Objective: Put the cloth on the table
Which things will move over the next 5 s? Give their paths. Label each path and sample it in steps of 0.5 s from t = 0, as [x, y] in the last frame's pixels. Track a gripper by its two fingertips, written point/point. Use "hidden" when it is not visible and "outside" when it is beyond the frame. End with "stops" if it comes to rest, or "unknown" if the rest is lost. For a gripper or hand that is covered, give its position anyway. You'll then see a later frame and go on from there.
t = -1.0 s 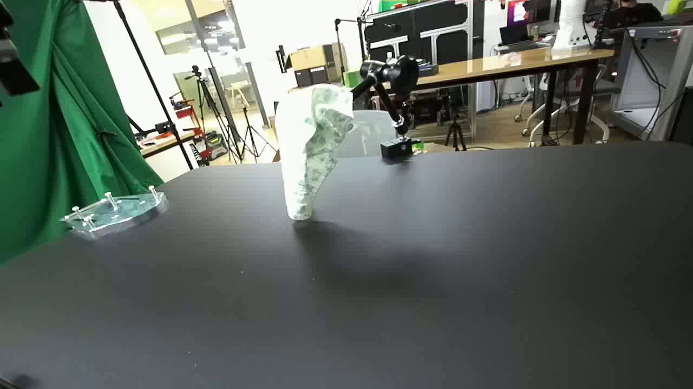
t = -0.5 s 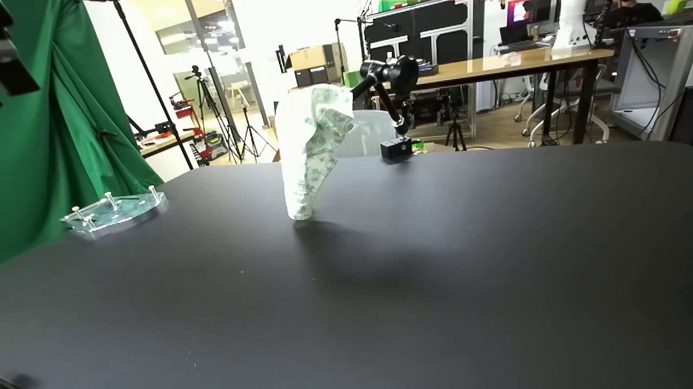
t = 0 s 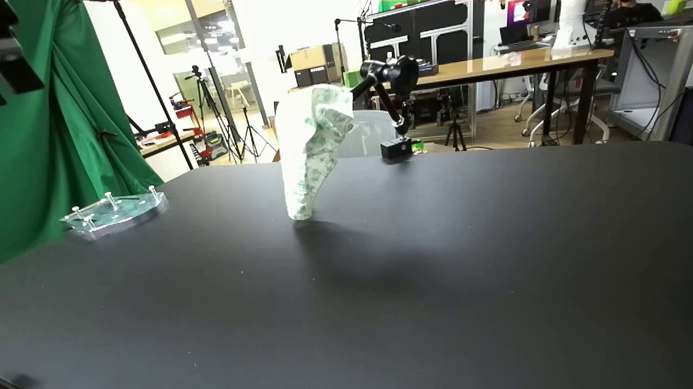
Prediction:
gripper: [29, 87]/outside [121, 52]/[59, 79] [213, 27]/[136, 51] [231, 23]/[155, 48] [294, 19]/[221, 43] [321, 41]/[253, 60] [338, 56]/[273, 71] [335, 69]/[274, 82] [333, 82]/[277, 94] [335, 93]/[289, 103] [324, 104]/[307, 108]

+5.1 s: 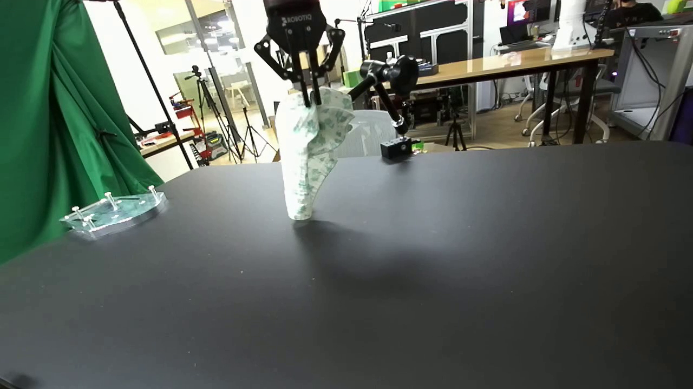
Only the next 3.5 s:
white cloth with green floral print: [311, 145] [311, 137] [239, 187] [196, 230] [220, 247] [238, 263] [243, 270] [243, 270]
gripper: [319, 106]/[309, 108] [286, 99]/[286, 99] [211, 95]/[210, 95] [179, 132]/[178, 132] [216, 158]/[216, 158] [231, 171]/[211, 167] [232, 137]/[183, 140] unknown

